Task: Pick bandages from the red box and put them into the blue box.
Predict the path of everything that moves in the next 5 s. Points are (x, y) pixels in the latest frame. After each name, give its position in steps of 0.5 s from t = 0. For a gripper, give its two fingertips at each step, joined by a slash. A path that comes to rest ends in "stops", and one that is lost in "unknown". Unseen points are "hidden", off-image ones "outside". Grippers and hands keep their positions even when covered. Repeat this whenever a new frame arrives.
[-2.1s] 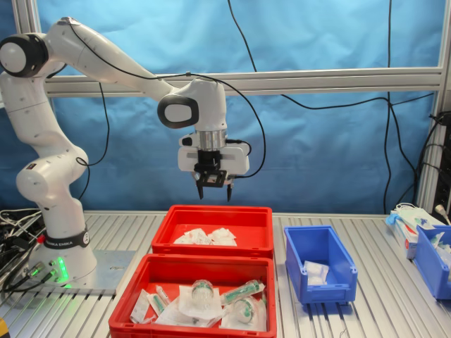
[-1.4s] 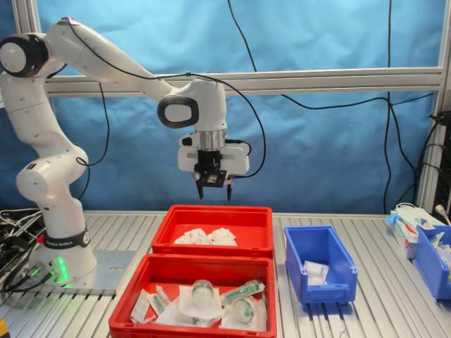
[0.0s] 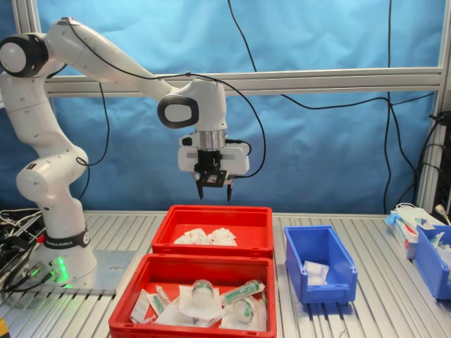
gripper: (203, 194)/(228, 196) (203, 194)/(228, 196) (203, 194)/(228, 196) (203, 194)/(228, 196) (203, 194)/(228, 196) (203, 194)/(228, 196) (203, 194)/(229, 196) (203, 193)/(229, 195) (204, 191)/(230, 192) (211, 196)/(236, 196) (210, 203)/(234, 203)

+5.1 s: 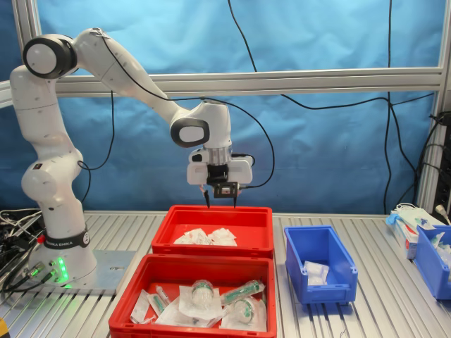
gripper: (210, 204)/(234, 204) (209, 213)/(233, 212) (209, 222)/(233, 221) (207, 226)/(230, 225) (208, 227)/(231, 225) (207, 235)/(230, 233) (210, 237)/(232, 235) (216, 239)/(238, 238) (217, 243)/(239, 241) (222, 244)/(244, 243) (225, 244)/(248, 242)

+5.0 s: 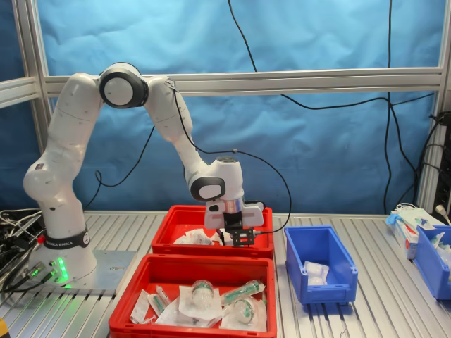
white wrapped bandage: (233, 241) (234, 241) (235, 241) (237, 241) (239, 241) (241, 241) (242, 241) (242, 241) (250, 229) (266, 215) (288, 200)
gripper: (225, 244)/(248, 242) (226, 244)/(248, 243) (228, 244)/(250, 242) (230, 244)/(252, 242) (234, 244)/(248, 243) (240, 242)/(246, 242) (240, 242)/(245, 242) (240, 243)/(245, 242) (243, 233)/(248, 233) (257, 214)/(262, 213) (280, 193)/(286, 192)

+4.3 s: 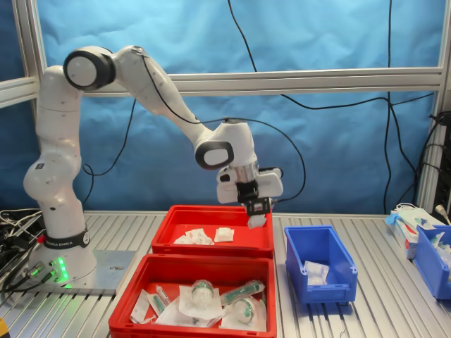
white wrapped bandage: (256, 220) (279, 206) (302, 191) (315, 201) (321, 209) (326, 218) (325, 230) (326, 240) (328, 267) (328, 277) (328, 277)
gripper: (253, 218)/(258, 218) (268, 205)/(274, 204) (296, 186)/(302, 184) (312, 201)/(319, 199) (314, 206)/(320, 204) (320, 215)/(326, 214) (319, 227)/(325, 225) (317, 227)/(327, 225) (312, 228)/(332, 223) (300, 229)/(328, 224) (280, 214)/(308, 211)

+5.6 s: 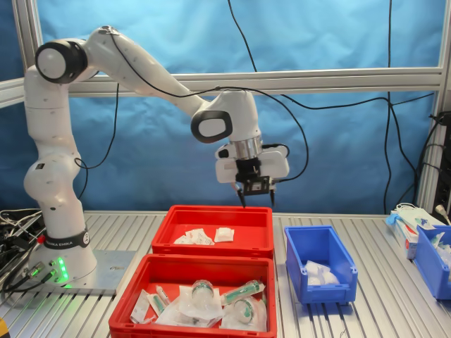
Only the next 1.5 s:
gripper: (245, 203)/(271, 201) (230, 201)/(256, 199) (222, 207)/(248, 207) (220, 209)/(246, 209)

